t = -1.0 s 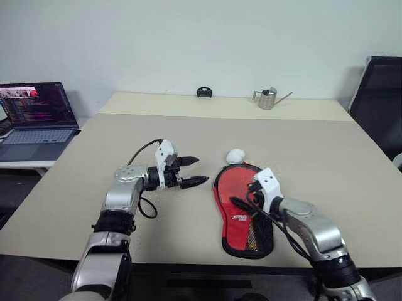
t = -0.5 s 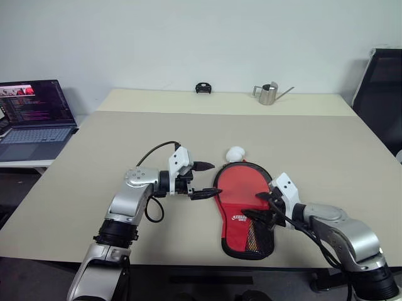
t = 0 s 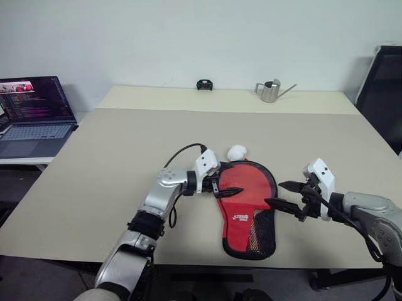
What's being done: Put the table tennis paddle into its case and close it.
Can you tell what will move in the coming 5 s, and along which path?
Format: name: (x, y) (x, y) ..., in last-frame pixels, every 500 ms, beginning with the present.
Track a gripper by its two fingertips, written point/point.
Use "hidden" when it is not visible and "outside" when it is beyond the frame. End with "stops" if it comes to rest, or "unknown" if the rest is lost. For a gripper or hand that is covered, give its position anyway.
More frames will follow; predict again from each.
red and black paddle case: (245, 209) (245, 209) (248, 208) (248, 208) (248, 208) (248, 208) (248, 208) (250, 208) (254, 209) (256, 210) (260, 213)
white zipper pull charm: (237, 154) (237, 154) (239, 154) (239, 154) (239, 154) (236, 154) (238, 153) (249, 150) (266, 153) (282, 170) (297, 203)
left gripper: (234, 166)/(244, 189) (238, 171)/(247, 194) (242, 175)/(251, 198) (242, 175)/(251, 198) (242, 175)/(251, 198) (241, 175)/(250, 198) (242, 176)/(250, 199) (244, 177)/(252, 199) (248, 177)/(256, 200) (252, 178)/(259, 201) (255, 181)/(263, 205)
right gripper: (278, 184)/(264, 200) (276, 162)/(261, 177) (263, 141)/(247, 150) (242, 144)/(225, 150) (240, 150)/(226, 156) (239, 152)/(228, 159) (238, 152)/(231, 157) (247, 149)/(243, 153) (264, 149)/(261, 154) (281, 164)/(277, 170) (295, 196)/(291, 203)

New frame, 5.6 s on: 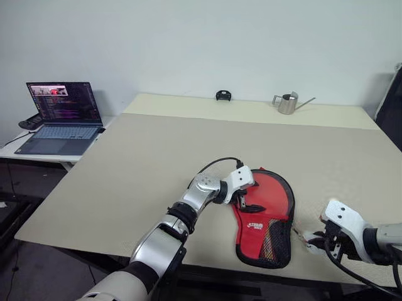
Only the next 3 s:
white zipper pull charm: (315, 243) (309, 278) (297, 289) (271, 292) (267, 294) (269, 289) (270, 285)
left gripper: (259, 184)/(266, 209) (261, 186)/(267, 210) (261, 186)/(267, 210) (261, 186)/(268, 210) (250, 182)/(259, 205) (225, 170)/(236, 191) (199, 158)/(214, 178)
right gripper: (312, 234)/(307, 242) (306, 267)/(302, 278) (293, 279)/(291, 290) (289, 272)/(289, 295) (286, 241)/(285, 277) (292, 203)/(285, 229) (297, 166)/(285, 181)

